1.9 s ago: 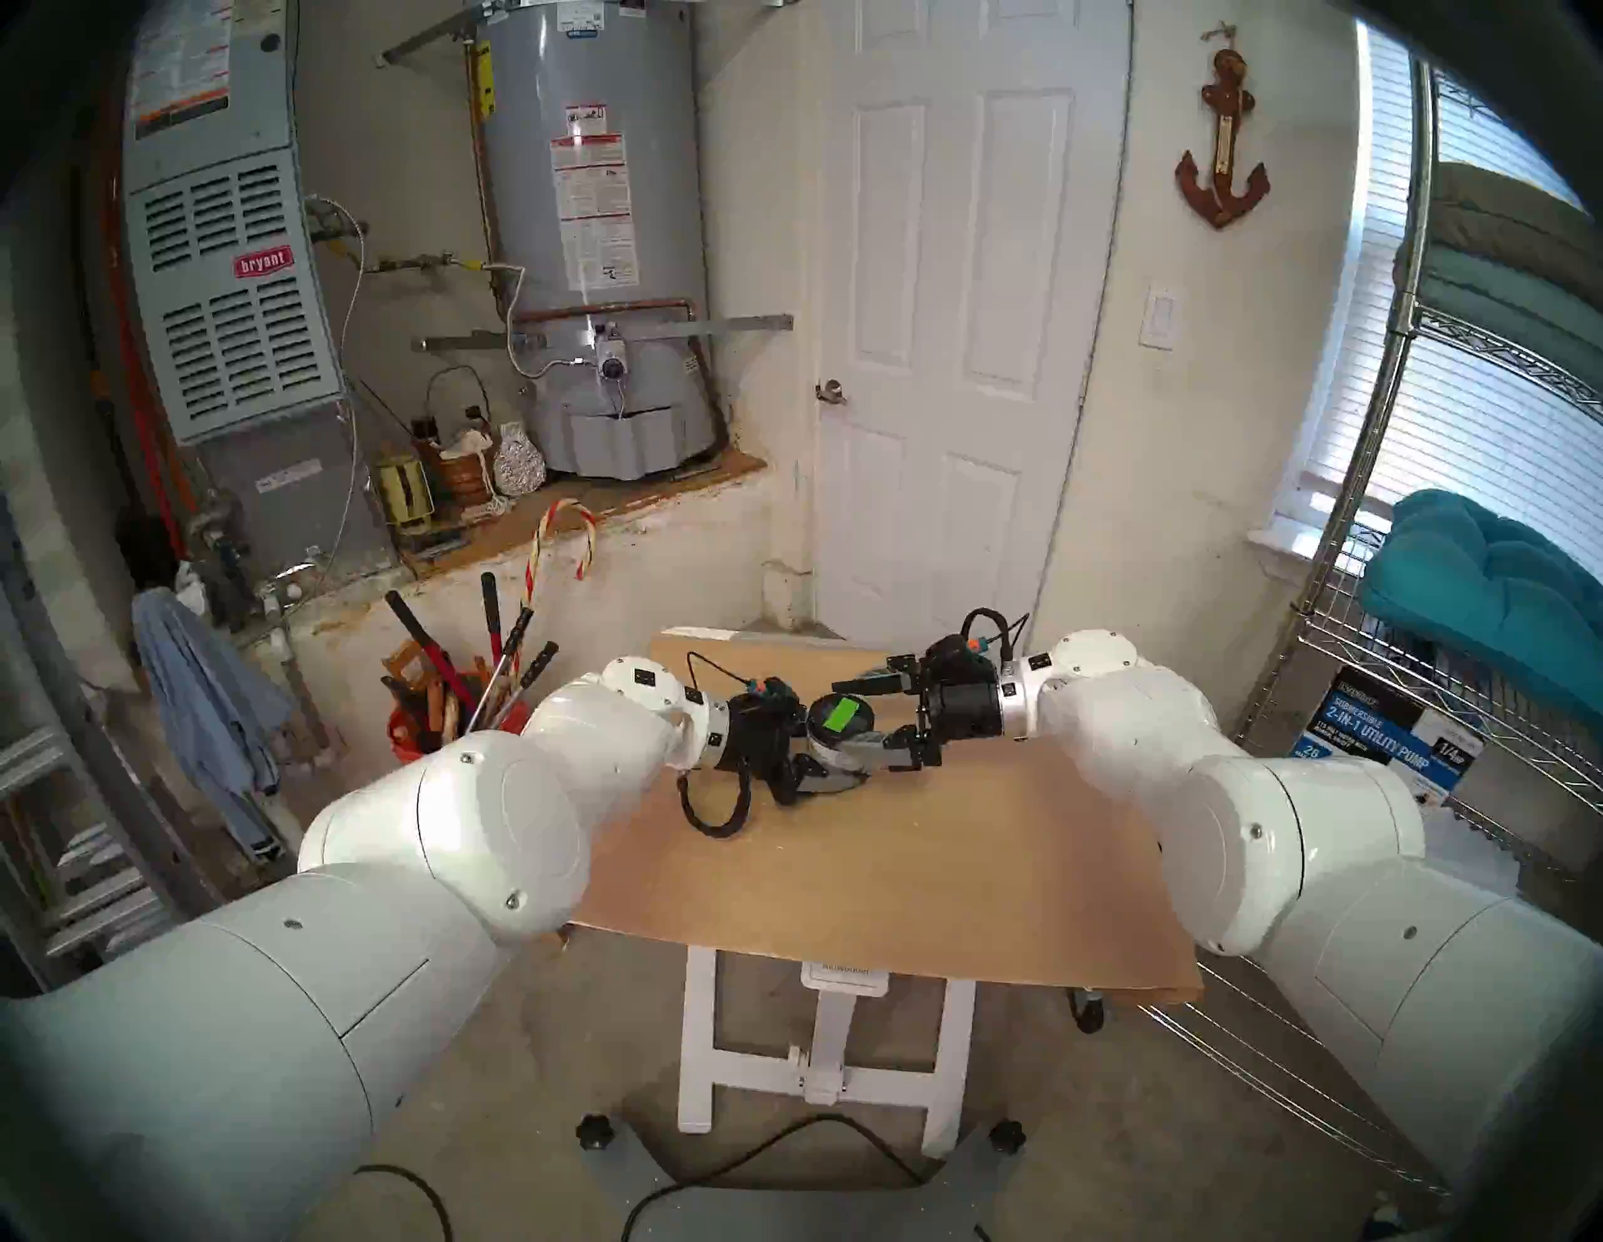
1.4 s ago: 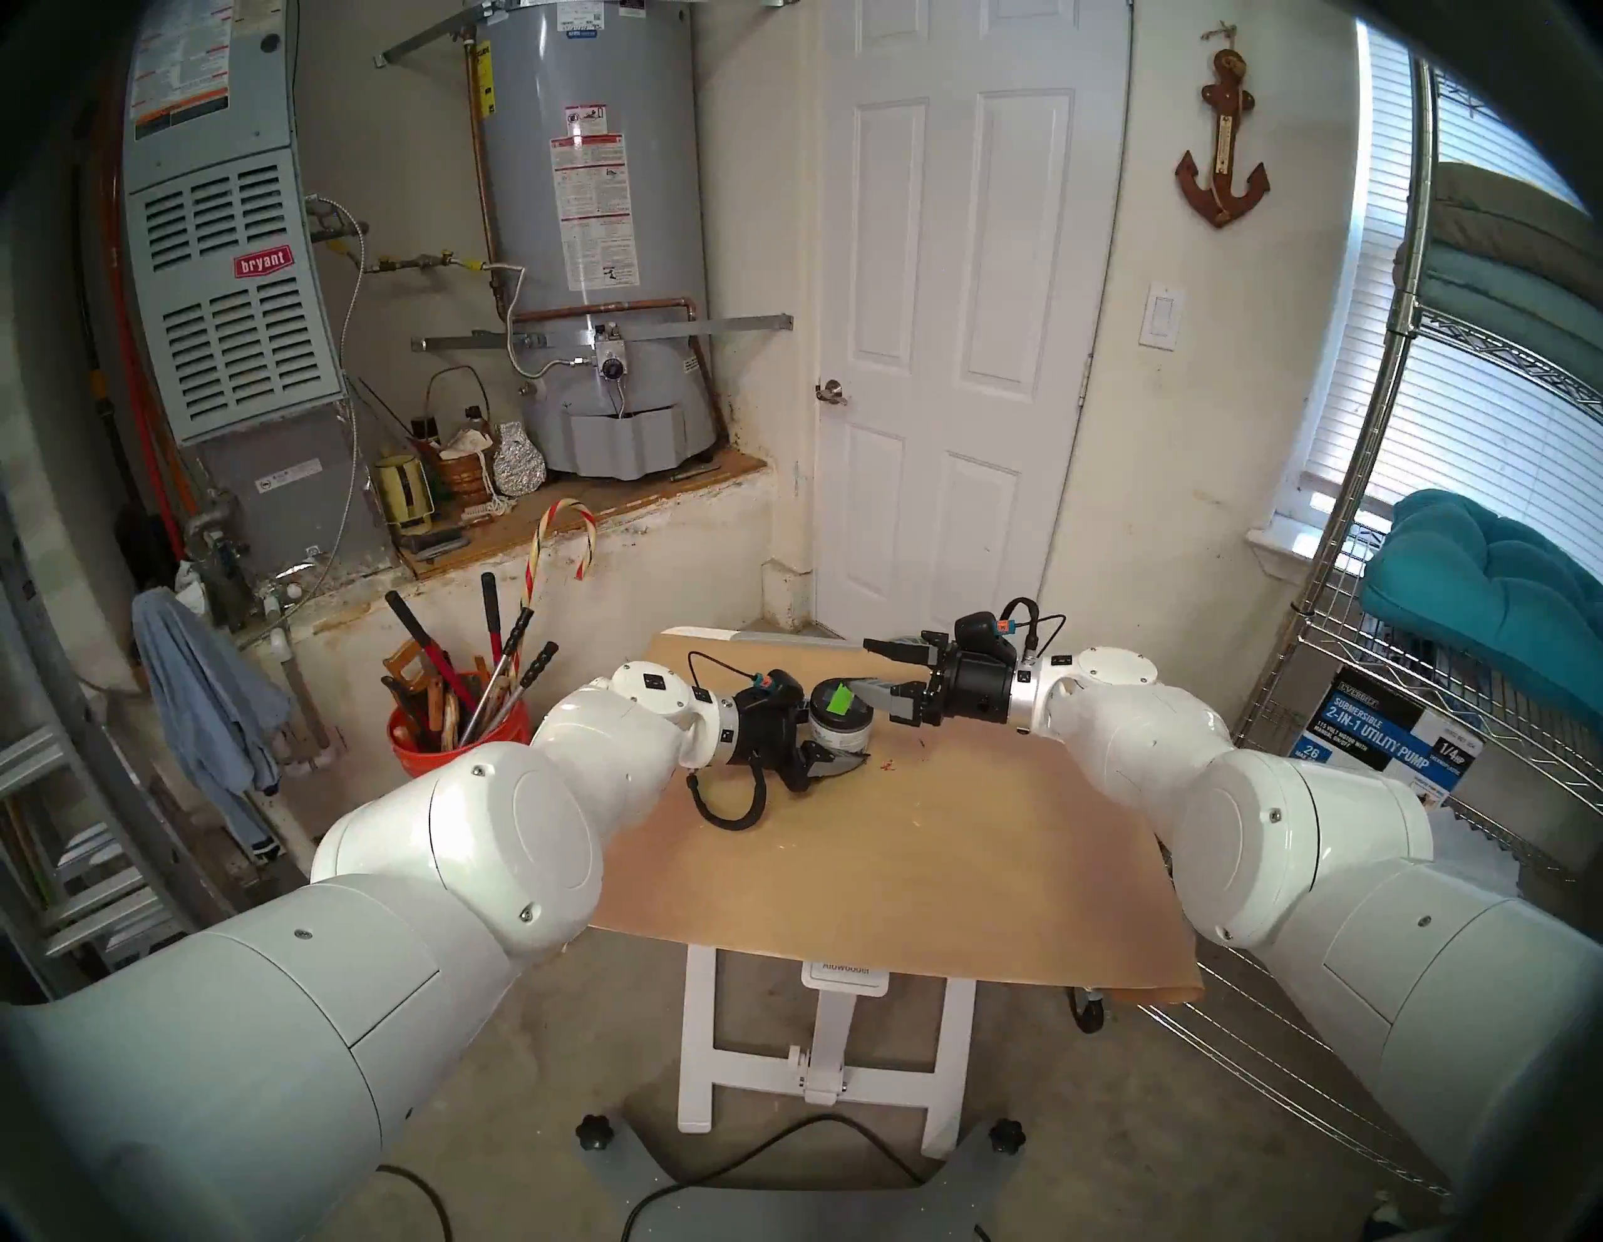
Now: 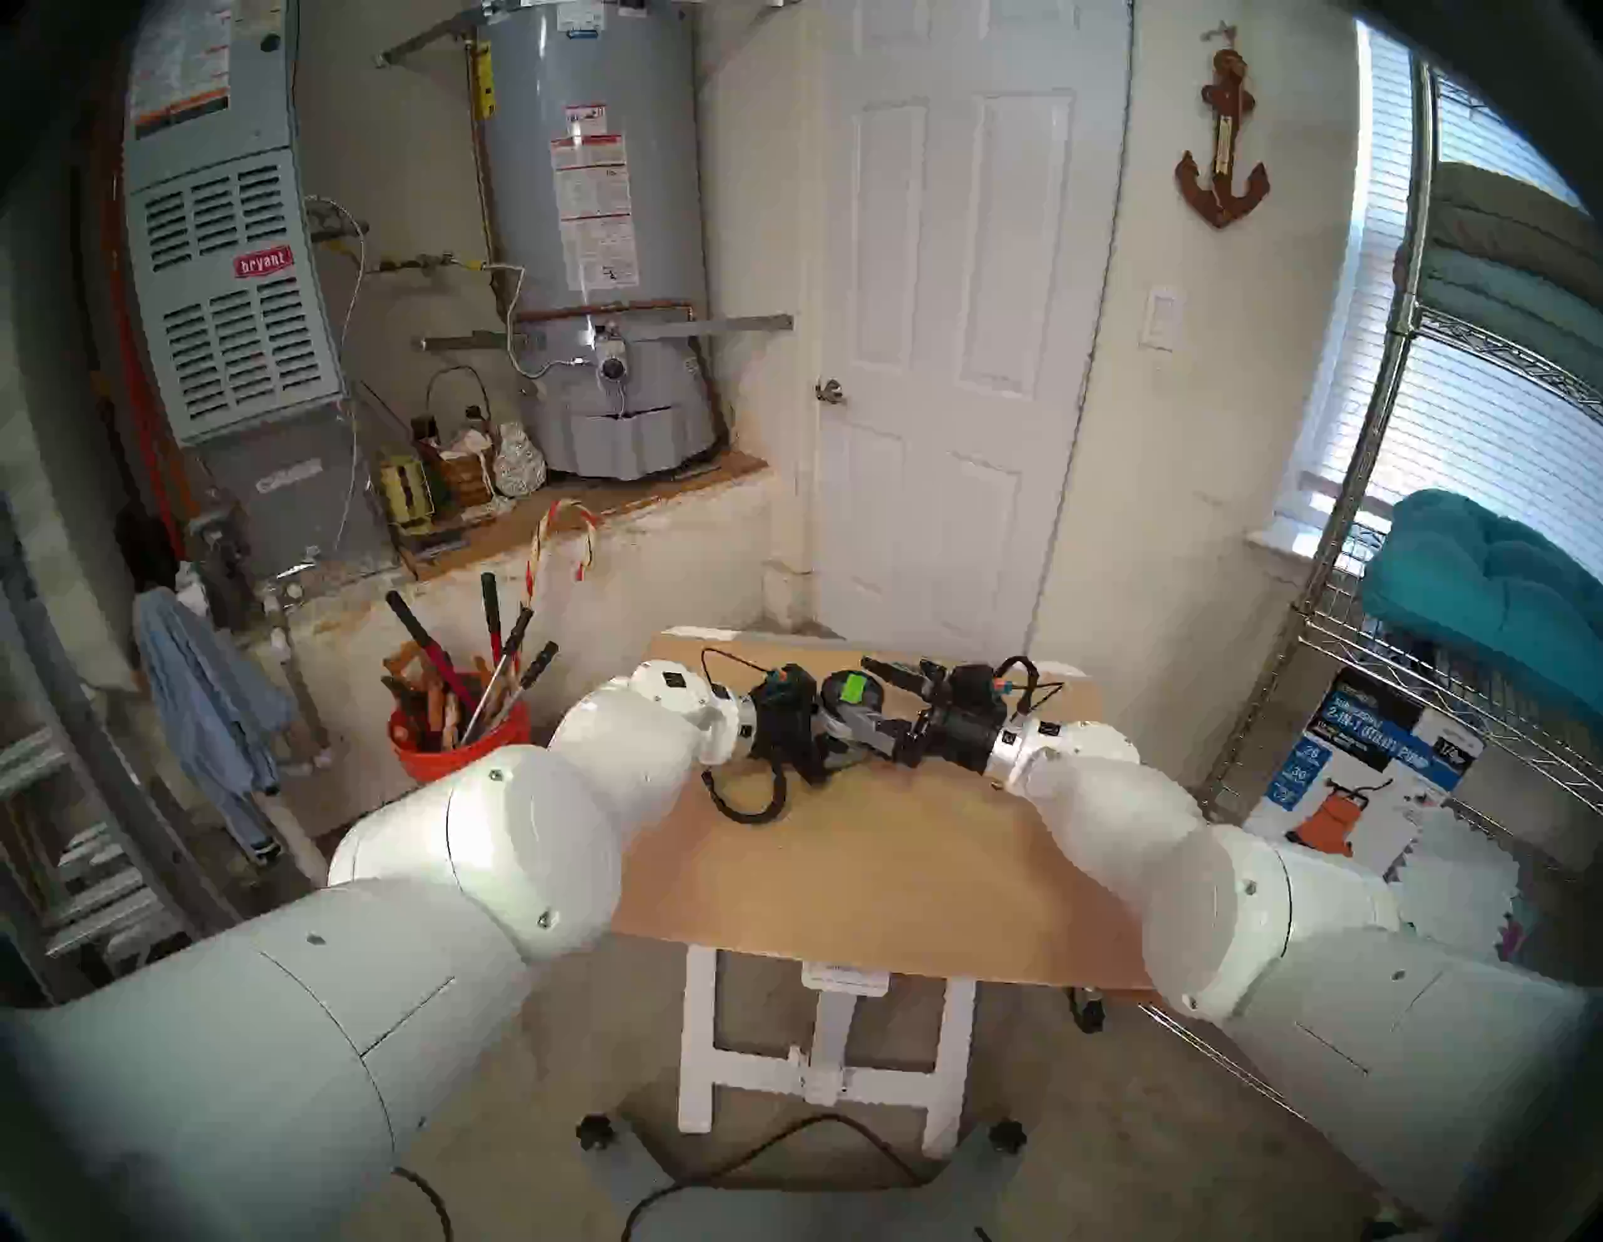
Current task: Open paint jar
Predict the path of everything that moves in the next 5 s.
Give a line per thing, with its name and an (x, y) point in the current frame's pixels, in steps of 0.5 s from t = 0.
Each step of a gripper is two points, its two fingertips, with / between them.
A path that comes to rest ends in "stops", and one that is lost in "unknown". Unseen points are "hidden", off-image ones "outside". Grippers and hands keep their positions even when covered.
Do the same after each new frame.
robot's right gripper: (865, 667)/(836, 703) (866, 673)/(835, 712) (875, 659)/(838, 698) (874, 643)/(838, 686) (865, 644)/(836, 694) (862, 665)/(838, 713) (862, 684)/(835, 727) stops

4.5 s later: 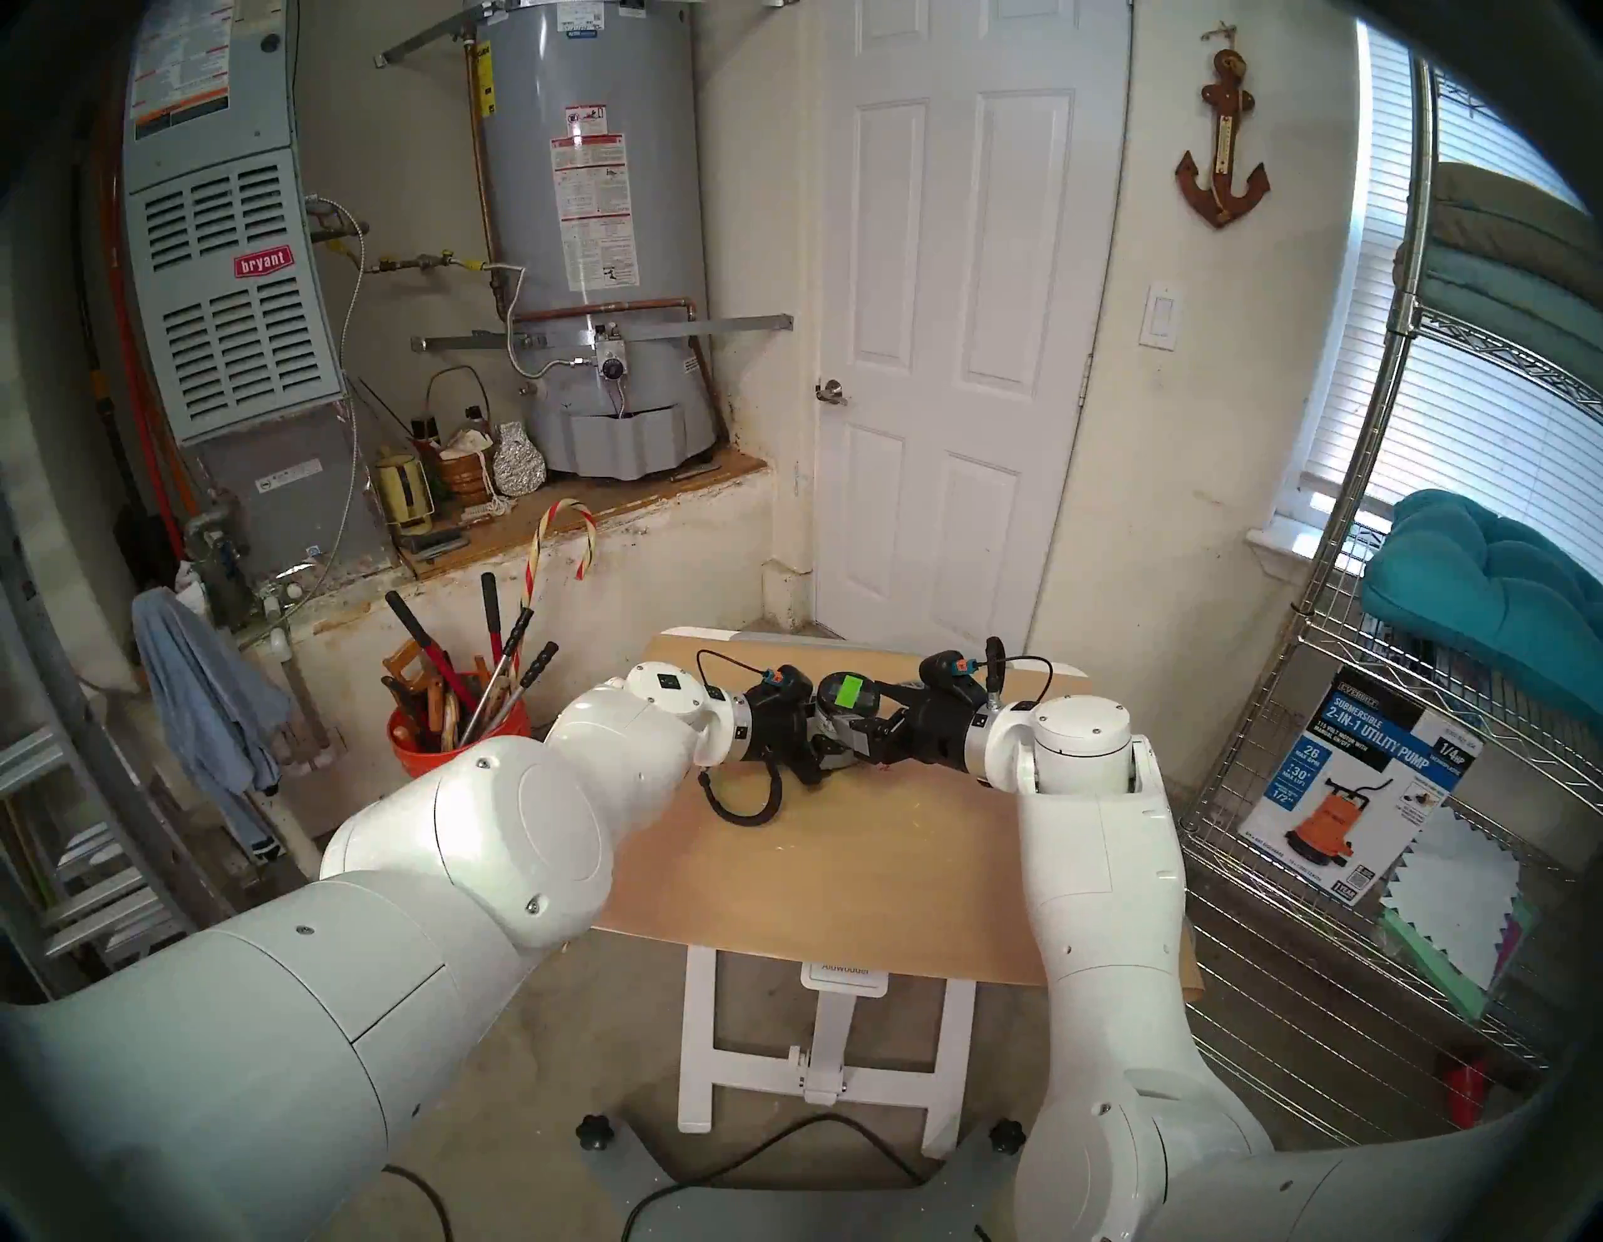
robot's right gripper: (878, 692)/(832, 718) (871, 692)/(825, 717) (870, 695)/(823, 721) (865, 695)/(817, 722) (861, 699)/(813, 726) (861, 694)/(812, 719) (859, 688)/(810, 711) (859, 685)/(811, 707) (854, 689)/(822, 704) (850, 691)/(824, 706) (840, 693)/(820, 711)

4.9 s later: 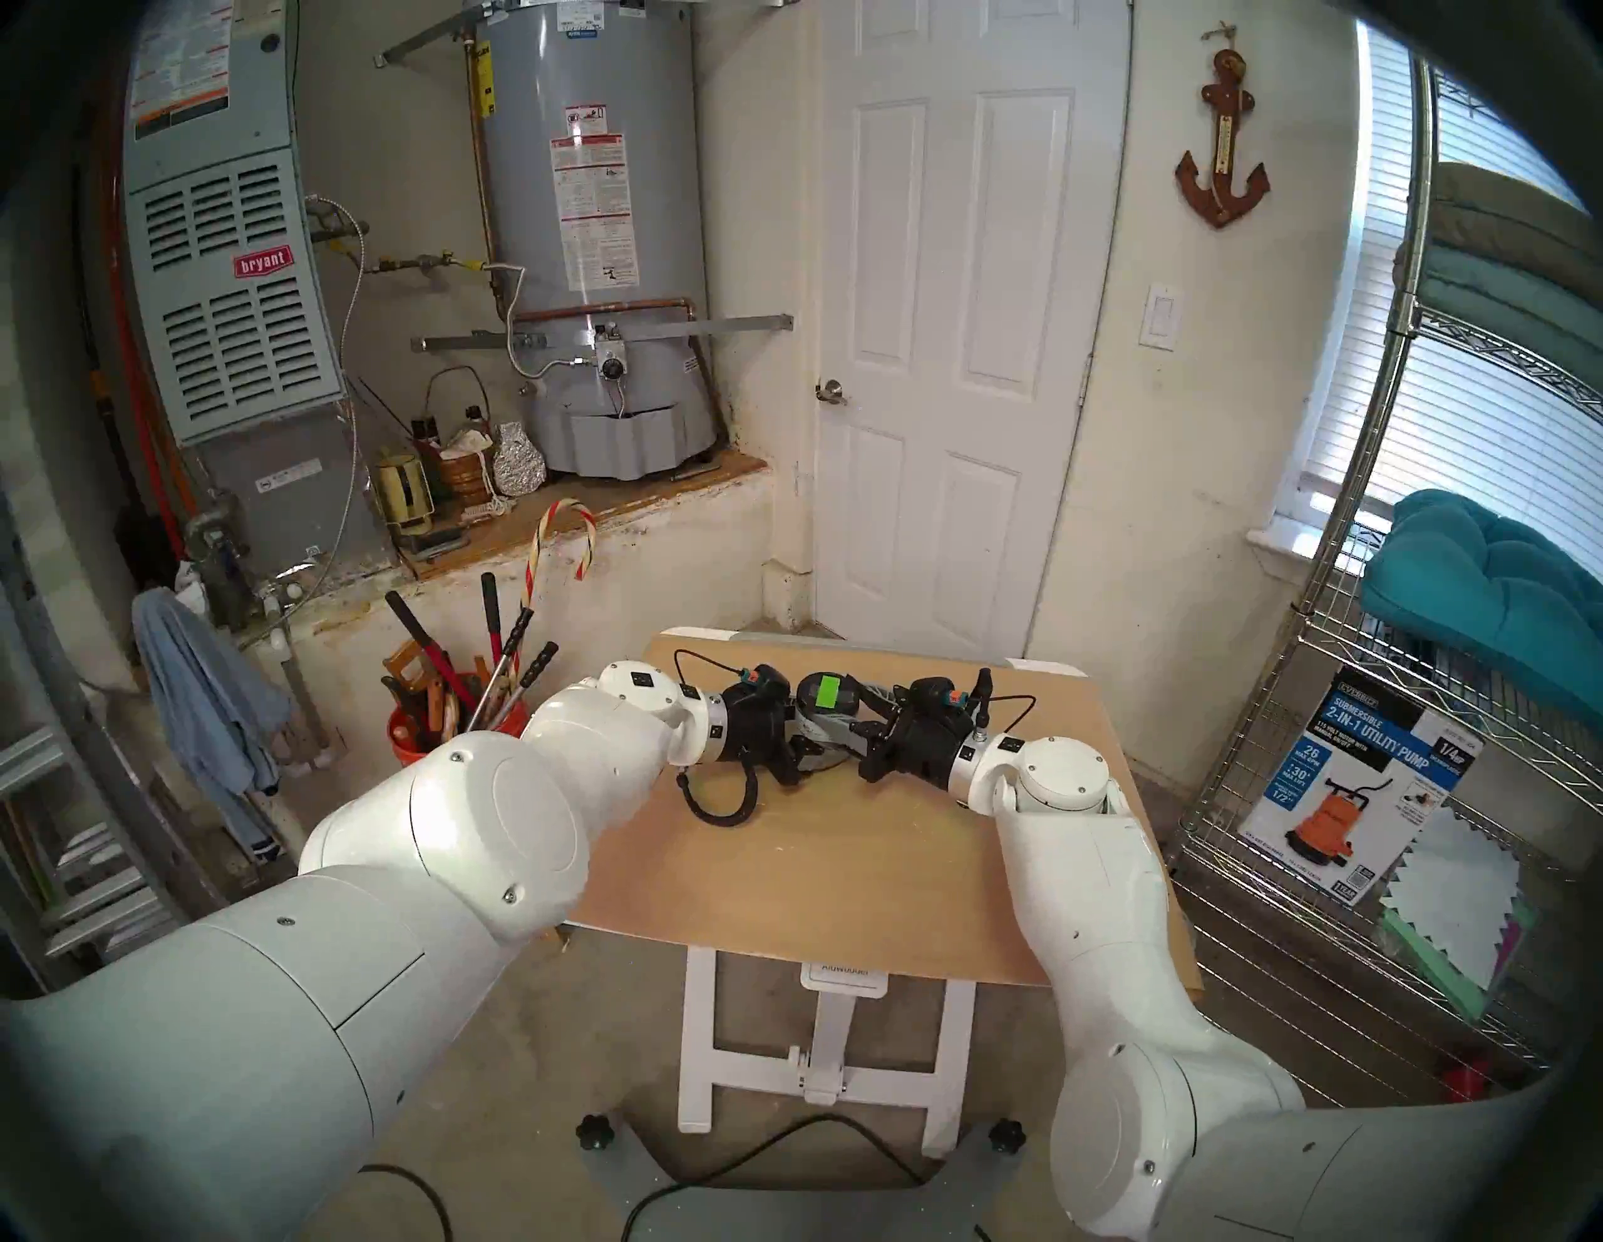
robot's right gripper: (842, 693)/(821, 710) (837, 696)/(820, 715) (839, 700)/(826, 720) (835, 703)/(825, 724) (834, 688)/(834, 690) (832, 686)/(814, 734) (850, 649)/(823, 688) (848, 665)/(820, 704) (846, 672)/(816, 714) stops

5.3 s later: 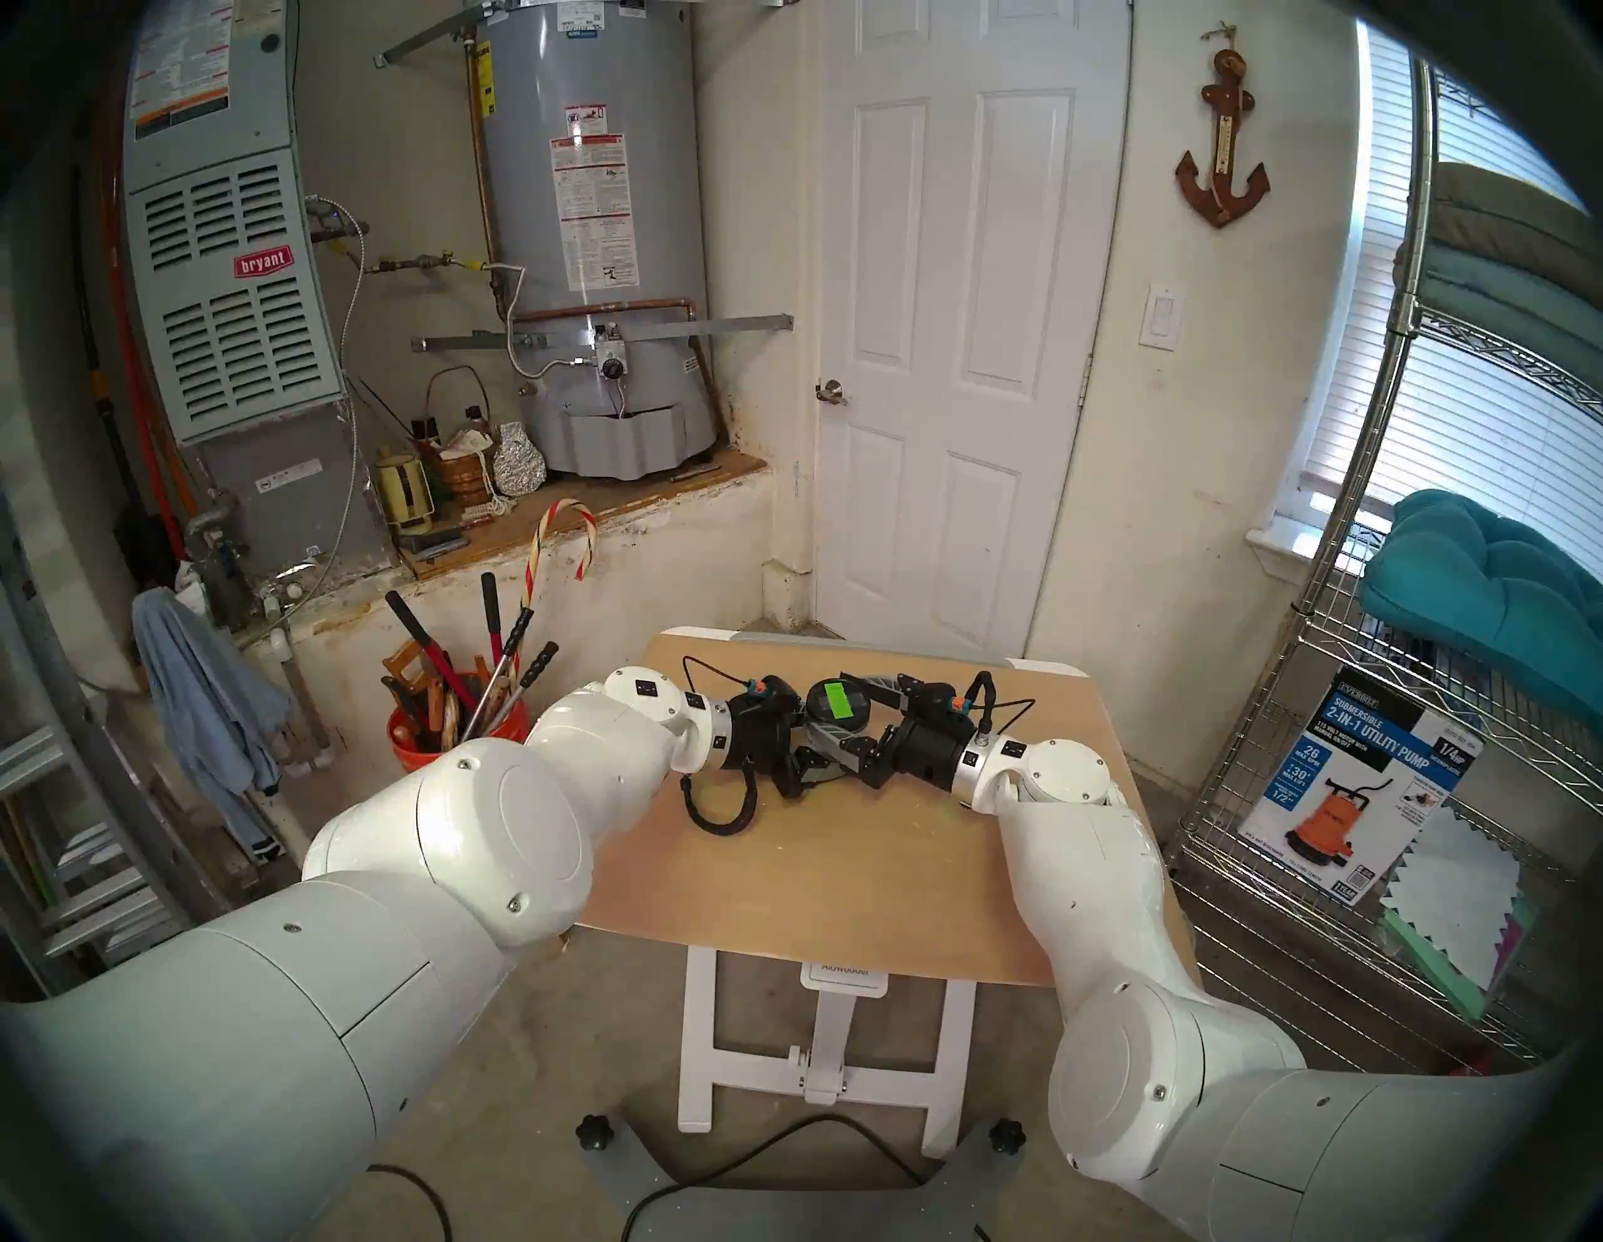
black lid with green mark: (837, 704) (837, 704) (834, 706) (832, 709) (822, 711) (817, 709) (819, 709) (824, 679) (837, 655) (860, 645) (874, 644)
robot's right gripper: (845, 682)/(809, 721) (837, 693)/(815, 718) (832, 697)/(816, 724) (825, 701)/(812, 725) (816, 704)/(806, 731) (810, 705)/(803, 732) (811, 703)/(804, 728) (814, 691)/(805, 713) (825, 651)/(813, 670) (856, 641)/(843, 659) (871, 643)/(857, 660)

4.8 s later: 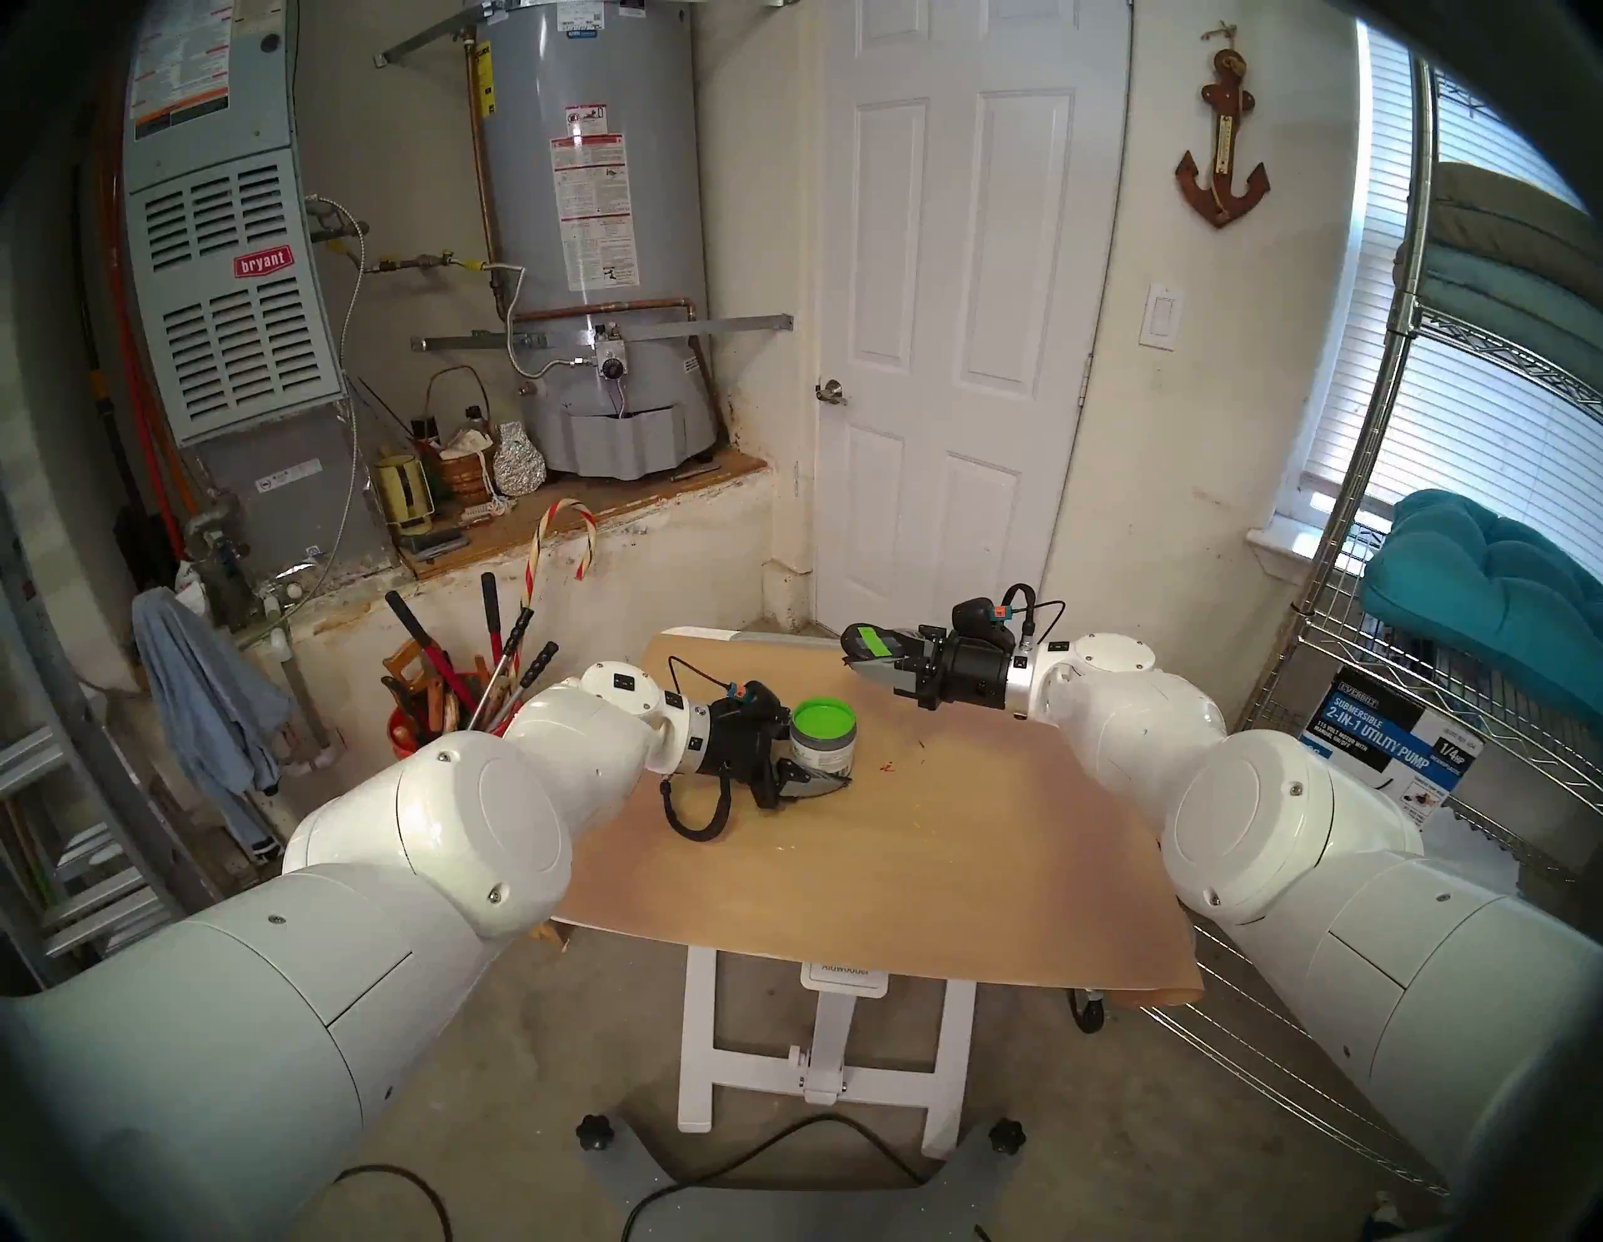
black lid with green mark: (872, 643) (878, 646) (883, 652) (889, 666) (895, 681) (902, 696) (903, 710) (905, 719) stops
robot's left gripper: (828, 747)/(840, 780) (826, 749)/(838, 785) (822, 748)/(838, 795) (822, 749)/(838, 796) (811, 753)/(825, 800) (798, 756)/(810, 804) (789, 758)/(798, 807) (777, 754)/(784, 804) (760, 741)/(769, 790) (743, 722)/(755, 771) (730, 697)/(746, 747)
robot's right gripper: (866, 641)/(853, 659) (875, 644)/(861, 662) (878, 649)/(864, 666) (892, 662)/(878, 680) (897, 675)/(883, 694) (899, 693)/(885, 713) (902, 706)/(889, 729) (903, 715)/(890, 739) (908, 708)/(886, 748) (914, 704)/(890, 742) (926, 679)/(899, 711)

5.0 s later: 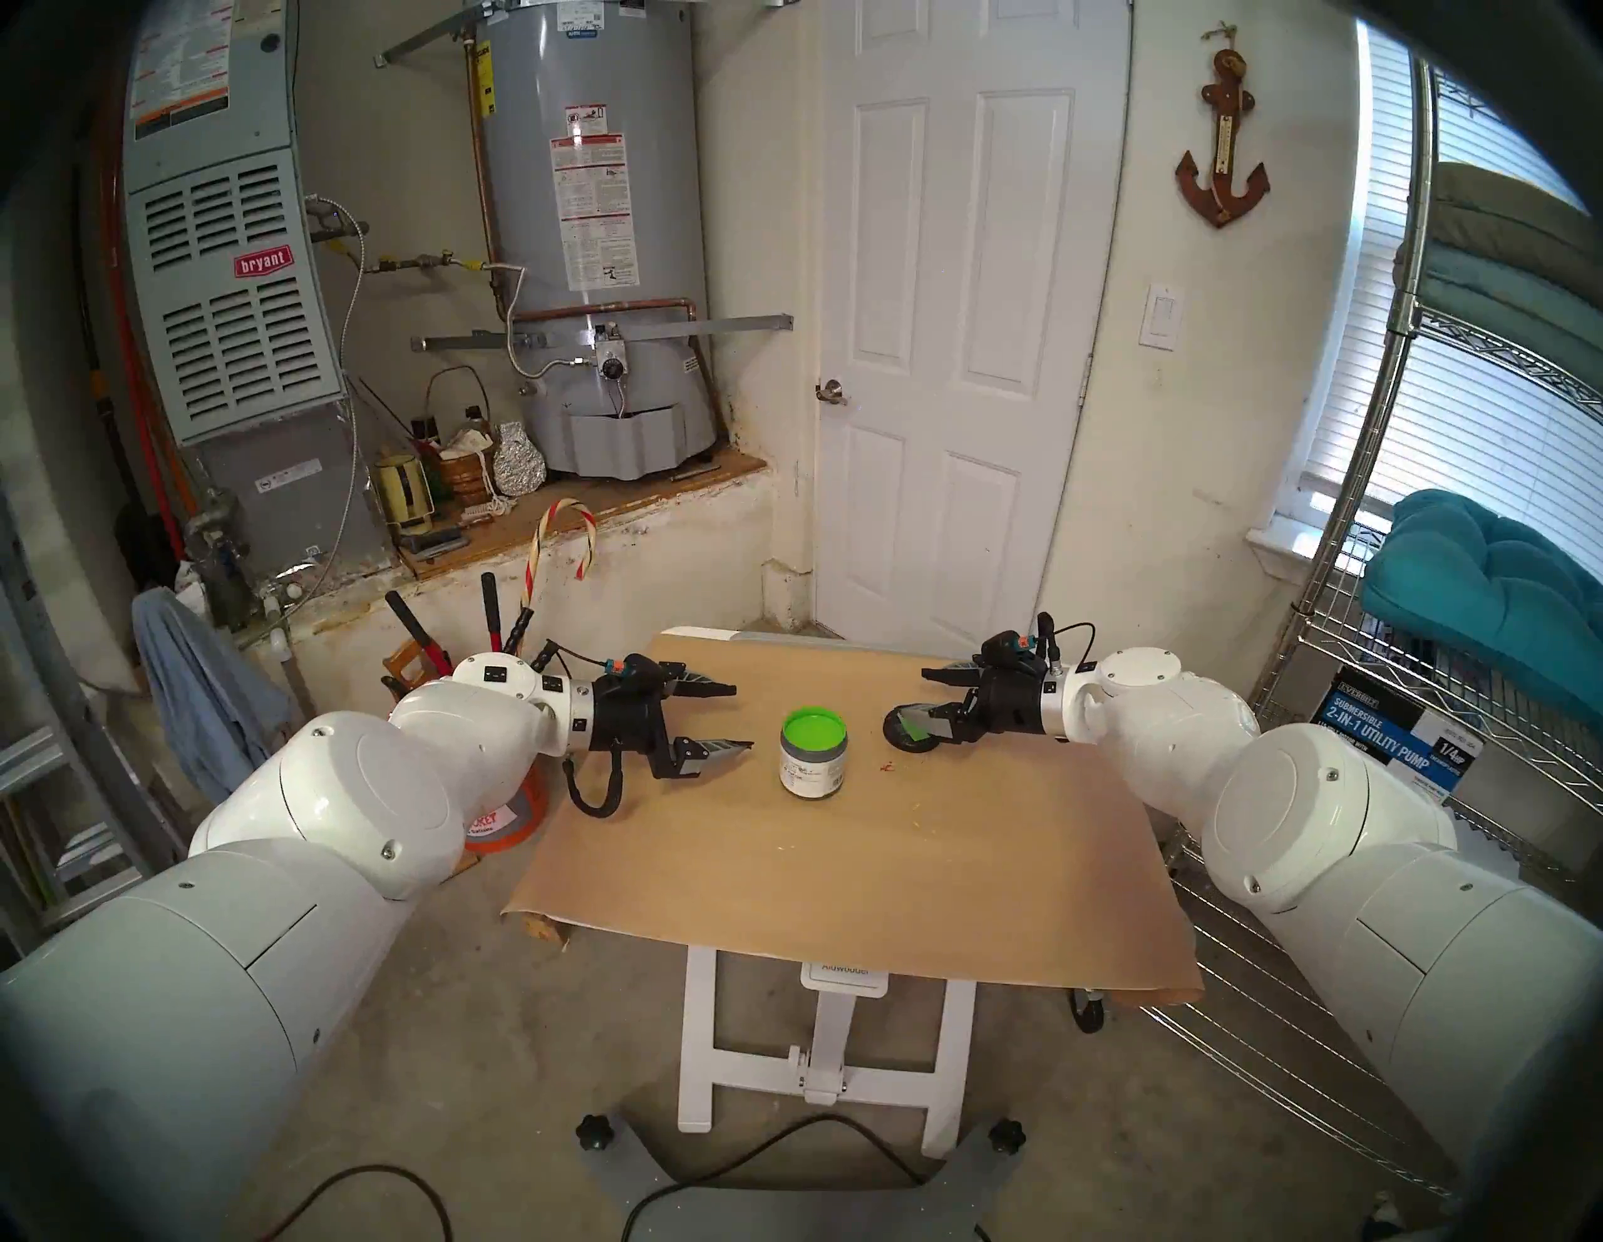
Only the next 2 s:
robot's left gripper: (730, 697)/(746, 747) (734, 616)/(759, 662) (741, 540)/(781, 574) (750, 515)/(799, 540) (728, 496)/(782, 516)
robot's right gripper: (926, 679)/(899, 711) (928, 637)/(893, 661) (954, 590)/(909, 599) (978, 563)/(929, 563) (989, 548)/(938, 545)

